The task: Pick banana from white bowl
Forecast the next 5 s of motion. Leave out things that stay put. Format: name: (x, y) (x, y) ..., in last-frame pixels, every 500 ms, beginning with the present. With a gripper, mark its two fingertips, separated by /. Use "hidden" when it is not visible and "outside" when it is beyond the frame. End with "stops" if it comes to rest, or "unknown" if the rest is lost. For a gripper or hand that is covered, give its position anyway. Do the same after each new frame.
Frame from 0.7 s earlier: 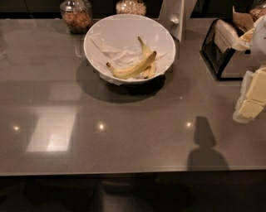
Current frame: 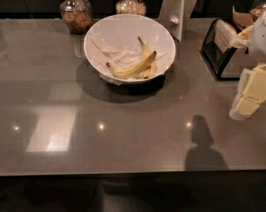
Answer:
robot gripper: (235, 116)/(231, 43) (214, 103)/(212, 34) (196, 90)/(194, 26) (177, 78)/(176, 22) (161, 74)/(158, 22) (148, 74)/(144, 23) (138, 72)/(133, 33) (133, 68)/(129, 46) (131, 70)/(128, 53) (131, 76)/(128, 56) (132, 79)/(129, 60)

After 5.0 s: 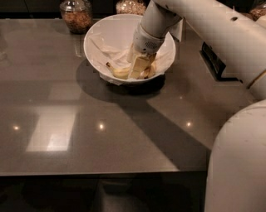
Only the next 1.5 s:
robot gripper: (132, 79)/(129, 60) (134, 77)/(131, 62) (136, 76)/(133, 63) (137, 75)/(134, 64)

